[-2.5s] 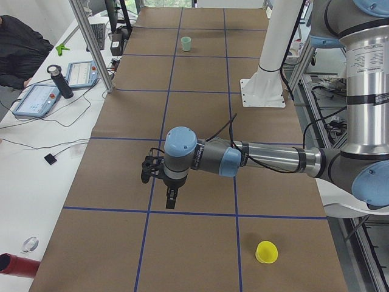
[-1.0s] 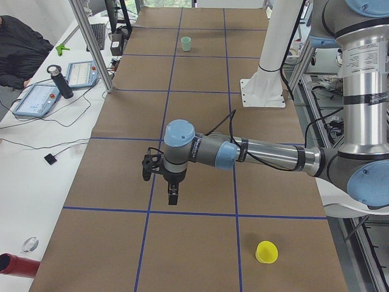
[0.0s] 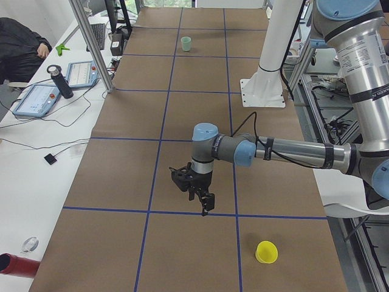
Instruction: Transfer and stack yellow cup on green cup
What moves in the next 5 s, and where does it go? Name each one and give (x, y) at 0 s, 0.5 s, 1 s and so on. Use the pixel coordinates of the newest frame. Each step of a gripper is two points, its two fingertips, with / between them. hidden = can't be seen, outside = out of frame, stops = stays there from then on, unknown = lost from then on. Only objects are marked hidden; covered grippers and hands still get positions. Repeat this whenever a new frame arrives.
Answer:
robot's left gripper: (204, 215)/(192, 201) (228, 222)/(211, 213) (246, 225)/(225, 221) (256, 221)/(235, 221) (266, 232)/(244, 234) (268, 234)/(247, 239) (269, 234)/(249, 241) (274, 243)/(254, 251) (276, 244)/(256, 252) (280, 247)/(260, 256) (282, 251)/(263, 260)

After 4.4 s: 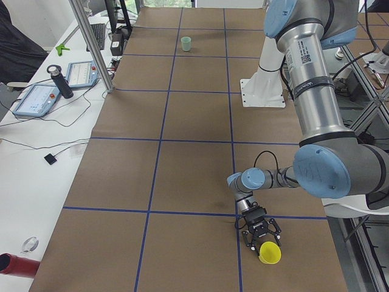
yellow cup: (269, 253) (271, 253) (272, 254) (273, 255) (272, 257) (269, 259) (233, 248) (196, 236) (164, 213) (151, 188) (137, 162)
robot's left gripper: (279, 247)/(260, 255) (282, 250)/(262, 259) (284, 254)/(264, 263) (283, 259)/(268, 266) (285, 260)/(270, 267) (281, 264)/(266, 270) (246, 262)/(229, 266) (205, 250)/(189, 250) (170, 223)/(158, 219) (141, 194)/(134, 187) (127, 166)/(124, 157)

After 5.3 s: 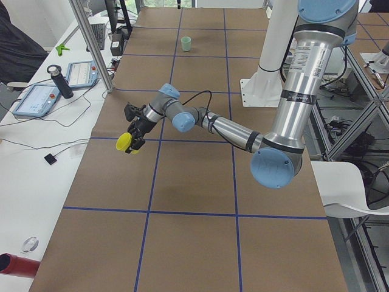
yellow cup: (128, 144) (137, 123) (148, 106) (161, 91) (172, 85) (183, 79) (194, 74) (199, 70) (202, 67) (205, 65) (205, 64)
robot's left gripper: (127, 152)/(125, 143) (134, 131)/(133, 122) (144, 113)/(146, 105) (156, 96)/(162, 88) (171, 84)/(179, 77) (183, 78)/(191, 72) (189, 75)/(198, 69) (198, 72)/(207, 66) (202, 69)/(211, 63) stops
robot's right gripper: (179, 10)/(179, 7) (168, 20)/(169, 16) (164, 27)/(168, 25) (167, 27)/(170, 27) (173, 32)/(175, 31) (183, 40)/(183, 40) (189, 48)/(189, 49) (193, 54)/(193, 54) (196, 58)/(196, 58) (199, 60)/(199, 59) (200, 61)/(200, 61)

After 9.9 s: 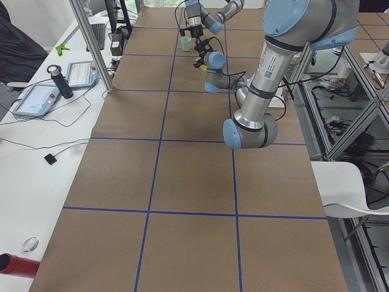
yellow cup: (203, 63) (196, 59) (189, 55) (184, 47) (179, 39) (181, 32) (183, 29) (184, 29) (184, 31) (185, 33) (185, 35)
robot's left gripper: (197, 62)/(209, 54) (197, 62)/(209, 54) (196, 63)/(208, 55) (192, 67)/(204, 59) (181, 76)/(193, 68) (165, 88)/(175, 78) (148, 106)/(158, 93) (143, 113)/(153, 100) (142, 115)/(153, 103) stops
robot's right gripper: (202, 60)/(202, 60) (199, 59)/(199, 59) (187, 52)/(187, 52) (177, 41)/(177, 40) (175, 36)/(175, 36) (179, 27)/(179, 27) (181, 25)/(181, 25) (182, 26)/(182, 26) (183, 29)/(183, 29) stops

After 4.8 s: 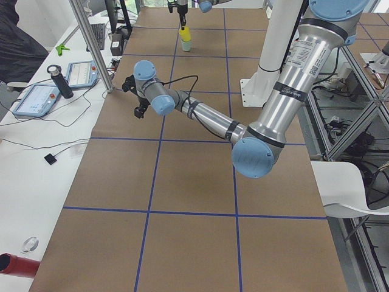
robot's left gripper: (142, 117)/(153, 104) (143, 117)/(153, 105) (142, 117)/(153, 105) (142, 118)/(153, 105) (135, 125)/(147, 112) (123, 153)/(138, 140) (128, 188)/(142, 171) (137, 207)/(153, 190) (139, 224)/(153, 203) (151, 219)/(159, 197) (160, 218)/(167, 196)
robot's right gripper: (183, 31)/(183, 31) (182, 31)/(182, 31) (183, 32)/(182, 32) (184, 34)/(182, 31) (182, 29)/(180, 23) (181, 18)/(180, 12) (187, 8)/(185, 2) (191, 5)/outside (193, 5)/outside (194, 5)/(193, 1) (196, 5)/(195, 1)

